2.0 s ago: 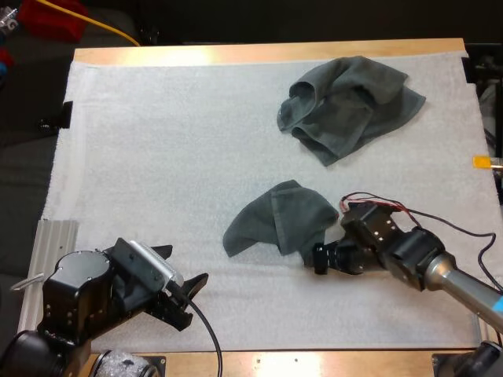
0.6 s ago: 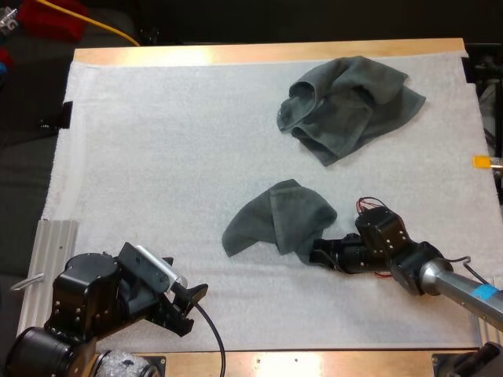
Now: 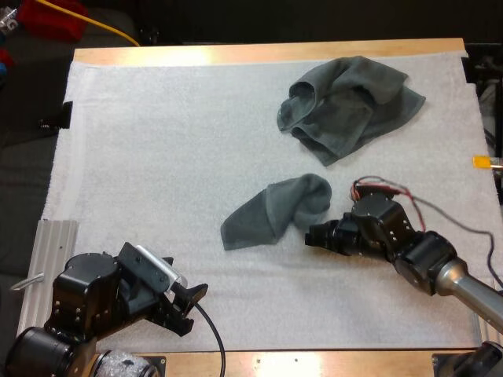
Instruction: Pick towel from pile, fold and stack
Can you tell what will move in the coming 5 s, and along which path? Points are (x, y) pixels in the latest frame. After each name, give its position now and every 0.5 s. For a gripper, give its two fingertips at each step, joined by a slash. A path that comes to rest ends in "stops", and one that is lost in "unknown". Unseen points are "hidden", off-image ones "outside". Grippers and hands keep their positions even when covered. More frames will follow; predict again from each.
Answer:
dark gray towel: (277, 210) (278, 210) (259, 210) (239, 209) (251, 227) (266, 234) stops
robot's left gripper: (175, 266)/(207, 285) (175, 266)/(207, 285) (175, 266)/(207, 285) (175, 266)/(207, 285) (175, 266)/(207, 285) (175, 265)/(207, 284) (180, 249)/(212, 263) (199, 234)/(230, 238) (208, 225)/(234, 223) (224, 229)/(246, 226) (229, 229)/(241, 227)
robot's right gripper: (316, 225)/(317, 224) (319, 169)/(320, 168) (260, 149)/(261, 148) (211, 150)/(212, 148) (267, 213)/(268, 212) (322, 261)/(323, 260) (335, 269)/(336, 268) stops

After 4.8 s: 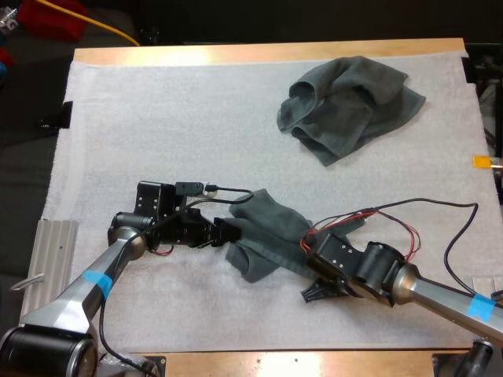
dark gray towel: (269, 235) (269, 235) (269, 234) (263, 221) (264, 225) (269, 233) (272, 258) (276, 283) (277, 278) (278, 266) (279, 256)
robot's left gripper: (226, 229)/(244, 226) (233, 229)/(239, 227) (231, 217)/(232, 217) (219, 197)/(219, 197) (207, 168)/(207, 168) (197, 201)/(198, 201) (199, 251)/(199, 251) (198, 284)/(199, 284) (215, 250)/(215, 251) (227, 222)/(227, 222) (226, 207)/(226, 207)
robot's right gripper: (335, 268)/(336, 267) (335, 268)/(336, 267) (331, 265)/(333, 264) (309, 218)/(310, 217) (319, 176)/(321, 175) (337, 190)/(338, 189) (341, 241)/(342, 240) (351, 267)/(352, 266) (350, 243)/(351, 243) (343, 210)/(345, 210) (347, 195)/(349, 195)

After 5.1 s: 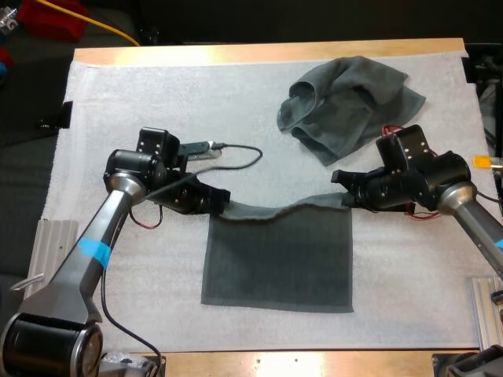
robot's left gripper: (225, 201)/(226, 201) (218, 189)/(240, 180) (215, 198)/(241, 190) (201, 196)/(229, 196) (180, 208)/(211, 213) (167, 238)/(200, 247) (165, 247)/(198, 255) stops
robot's right gripper: (348, 193)/(350, 194) (342, 181)/(346, 182) (325, 179)/(359, 178) (318, 203)/(351, 190) (321, 222)/(335, 214) (320, 237)/(321, 237) (311, 238)/(312, 238) (289, 239)/(290, 239) (293, 234)/(293, 234) (292, 240)/(293, 240) (289, 230)/(290, 230)

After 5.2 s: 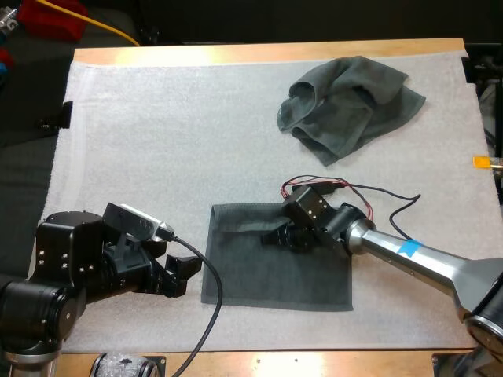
dark gray towel: (278, 256) (279, 254) (281, 249) (281, 248) (281, 248) (281, 248) (281, 248) (281, 248) (281, 246) (280, 243) (279, 242)
robot's right gripper: (288, 228)/(289, 227) (288, 211)/(289, 210) (298, 183)/(298, 183) (287, 166)/(287, 166) (284, 186)/(284, 186) (268, 221)/(269, 220) (266, 230)/(266, 230) (263, 226)/(264, 226) (254, 218)/(255, 217) (244, 195)/(244, 195) (250, 175)/(258, 170)

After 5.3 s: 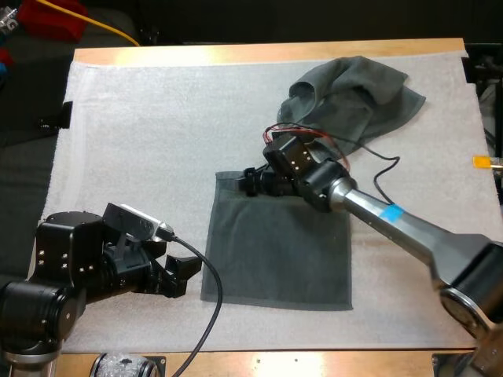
robot's left gripper: (168, 249)/(200, 257) (171, 250)/(202, 258) (172, 250)/(203, 259) (171, 255)/(202, 263) (169, 273)/(201, 278) (145, 269)/(182, 270) (146, 269)/(183, 270) (151, 270)/(186, 272) (151, 270)/(186, 272) (151, 270)/(186, 272) (174, 291)/(205, 288)
robot's right gripper: (246, 179)/(275, 165) (274, 201)/(305, 183) (318, 243)/(351, 227) (353, 277)/(390, 267) (355, 298)/(389, 294) (346, 300)/(376, 298) (340, 303)/(367, 304) (330, 295)/(354, 299) (324, 293)/(347, 297) (340, 298)/(344, 299) (341, 299)/(343, 299)

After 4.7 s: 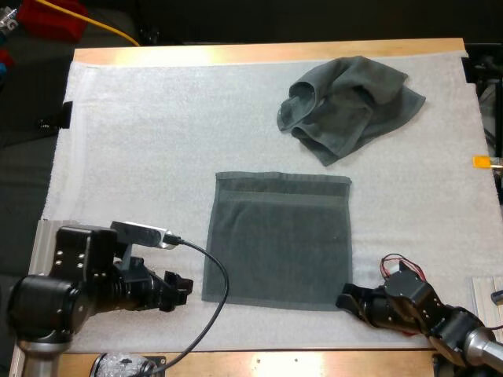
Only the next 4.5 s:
dark gray towel: (279, 241) (279, 241) (279, 241) (279, 241) (279, 241) (279, 241) (279, 241) (279, 243) (280, 249) (281, 252)
robot's left gripper: (156, 276)/(190, 277) (179, 290)/(210, 285) (194, 287)/(222, 280) (199, 289)/(226, 280) (209, 296)/(233, 287) (213, 298)/(228, 291) (214, 293)/(220, 291) (215, 297)/(216, 297) (215, 323)/(217, 323) (231, 285)/(232, 285)
robot's right gripper: (342, 298)/(343, 298) (341, 299)/(343, 299) (341, 299)/(342, 299) (340, 299)/(341, 299) (340, 299)/(341, 299) (340, 299)/(341, 299) (340, 300)/(341, 300) (334, 294)/(335, 294) (344, 312)/(345, 312) (341, 275)/(343, 276)

